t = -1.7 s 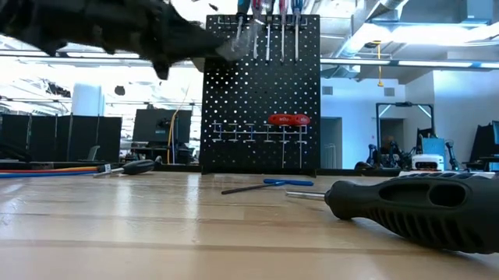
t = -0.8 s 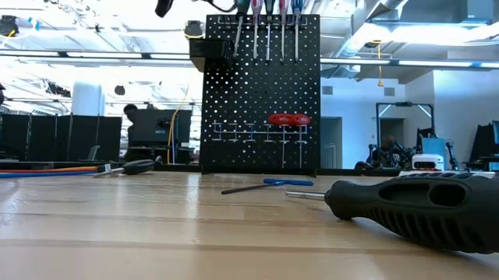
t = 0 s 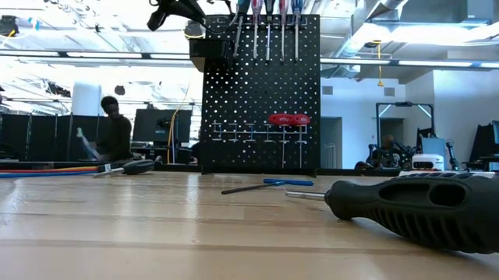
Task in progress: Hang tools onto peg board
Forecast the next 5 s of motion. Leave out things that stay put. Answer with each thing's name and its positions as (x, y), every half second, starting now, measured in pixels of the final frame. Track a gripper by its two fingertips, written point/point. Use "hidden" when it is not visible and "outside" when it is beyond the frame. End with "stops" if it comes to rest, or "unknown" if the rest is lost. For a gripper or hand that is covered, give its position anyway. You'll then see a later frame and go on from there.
clear safety glasses with black arms: (218, 21) (218, 28) (218, 31) (218, 31) (218, 31) (218, 31) (218, 31) (218, 31) hidden hidden hidden
gray and black screwdriver: hidden hidden hidden hidden hidden hidden hidden hidden (353, 132) (290, 120) (275, 105)
robot's left gripper: (202, 21)/(203, 20) (199, 26)/(202, 21) (197, 21)/(202, 13) outside (145, 32)/(146, 29) (162, 14)/(161, 11) (197, 12)/(195, 9) (242, 56)/(241, 54) (282, 81)/(284, 95) (263, 105)/(264, 119) (252, 114)/(253, 122)
robot's right gripper: outside outside outside outside (399, 35)/(368, 45) outside outside/(496, 174) outside (389, 122)/(384, 128) (334, 130)/(333, 135) (322, 110)/(321, 118)

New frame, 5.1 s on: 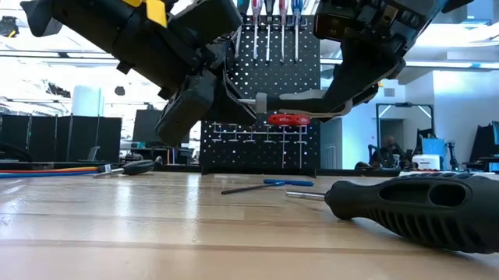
gray and black screwdriver: (274, 103) (253, 79) (238, 46) (230, 23) (229, 22) (229, 19) (228, 15) (253, 20) (268, 54) (275, 71) (277, 84)
robot's left gripper: (252, 116)/(253, 119) (240, 117)/(240, 117) (234, 55)/(234, 55) (241, 43)/(241, 43) (241, 42)/(241, 42) (241, 37)/(241, 37) (240, 37)/(241, 36) (220, 90)/(227, 90) (206, 100)/(215, 100) stops
robot's right gripper: (322, 109)/(320, 118) (338, 111)/(333, 110) (300, 11)/(299, 29) outside outside outside outside outside (265, 48)/(269, 51) (274, 61)/(278, 63) (274, 69)/(279, 71)

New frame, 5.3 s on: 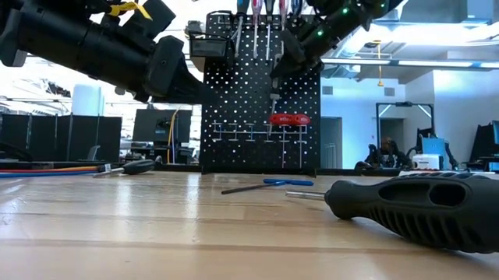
gray and black screwdriver: (275, 94) (274, 103) (272, 116) stops
black-handled nut driver: (410, 211) (410, 211) (410, 211) (410, 211) (410, 211) (410, 211) (366, 164) (311, 106) (256, 48) (247, 35) (250, 33)
robot's left gripper: (208, 100)/(216, 100) (208, 99)/(216, 99) (208, 99)/(217, 99) (208, 98)/(216, 97) (224, 85)/(229, 84) (305, 129)/(291, 139) (332, 207)/(310, 221) (289, 230)/(288, 231) (237, 91)/(237, 91) (236, 49)/(236, 49) (236, 52)/(237, 51)
robot's right gripper: (272, 77)/(277, 79) (270, 81)/(276, 83) (273, 77)/(283, 81) (302, 81)/(303, 80) (378, 108)/(345, 122) outside/(386, 18) outside outside (375, 33)/(346, 57) outside/(272, 23) outside/(250, 7)

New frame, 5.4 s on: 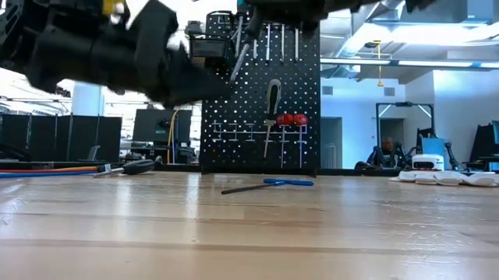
black-handled nut driver: (253, 31) (253, 73) (254, 81) (255, 95) (253, 106) (251, 116) (250, 120) stops
blue T-handle hex key: (270, 185) (270, 185) (270, 185) (270, 185) (270, 185) (270, 185) (266, 185) (260, 184) (257, 186) stops
robot's left gripper: (231, 93)/(233, 89) (214, 125)/(219, 123) (213, 127)/(218, 125) (213, 126)/(218, 124) (213, 126)/(218, 124) (213, 127)/(218, 124) (214, 127)/(218, 125) (213, 128)/(217, 126) (213, 127)/(212, 129) (239, 178)/(239, 185) (230, 199)/(230, 199)
robot's right gripper: (246, 4)/(249, 13) (242, 57)/(247, 59) (244, 66)/(250, 67) (244, 85)/(250, 85) (246, 88)/(253, 89) (252, 70)/(257, 70) (278, 60)/(277, 61) (307, 180)/(305, 179) (272, 186)/(273, 187) (270, 185)/(271, 185) (270, 147)/(269, 150)

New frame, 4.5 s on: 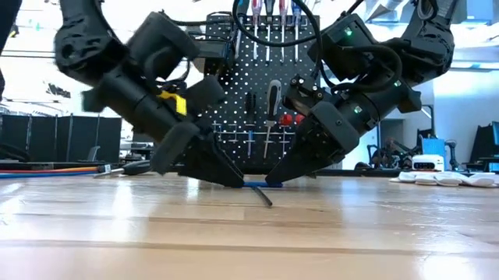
blue T-handle hex key: (257, 190) (259, 188) (249, 188) (239, 187) (243, 187) (244, 188) (257, 190) (278, 191) (280, 191) (292, 190) (301, 190)
robot's left gripper: (239, 178)/(239, 185) (230, 199)/(230, 199) (235, 167)/(235, 167) (228, 183)/(228, 183) (226, 204)/(226, 204) (226, 206)/(226, 206) (229, 201)/(229, 201) (228, 181)/(228, 181) (234, 184)/(234, 184) (236, 181)/(236, 181) (245, 170)/(245, 170)
robot's right gripper: (270, 185)/(271, 185) (270, 147)/(269, 150) (281, 185)/(279, 183) (263, 157)/(263, 158) (263, 160)/(264, 163) (259, 158)/(258, 158) (253, 181)/(253, 181) stops

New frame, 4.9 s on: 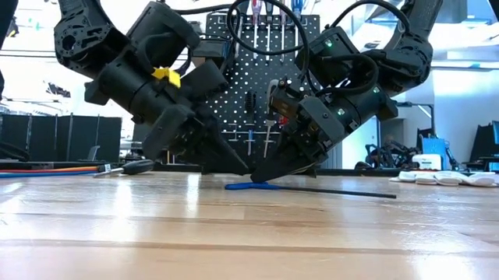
blue T-handle hex key: (301, 190) (302, 190) (306, 190) (306, 190) (306, 190) (306, 190) (305, 188) (302, 177) (298, 166) (293, 141) (285, 96)
robot's left gripper: (243, 172)/(243, 172) (241, 188)/(241, 188) (232, 200)/(232, 200) (230, 203)/(230, 203) (230, 203)/(230, 203) (230, 203)/(230, 203) (230, 203)/(230, 203) (238, 171)/(238, 171) (203, 112)/(203, 112) (186, 121)/(178, 128) (231, 37)/(220, 47)
robot's right gripper: (255, 184)/(255, 184) (255, 184)/(255, 184) (260, 153)/(259, 156) (337, 125)/(326, 132) (378, 175)/(370, 180) (380, 202)/(374, 200) (387, 227)/(385, 224) (383, 219)/(383, 219) (356, 195)/(356, 195) (344, 165)/(344, 165) (344, 109)/(343, 109)

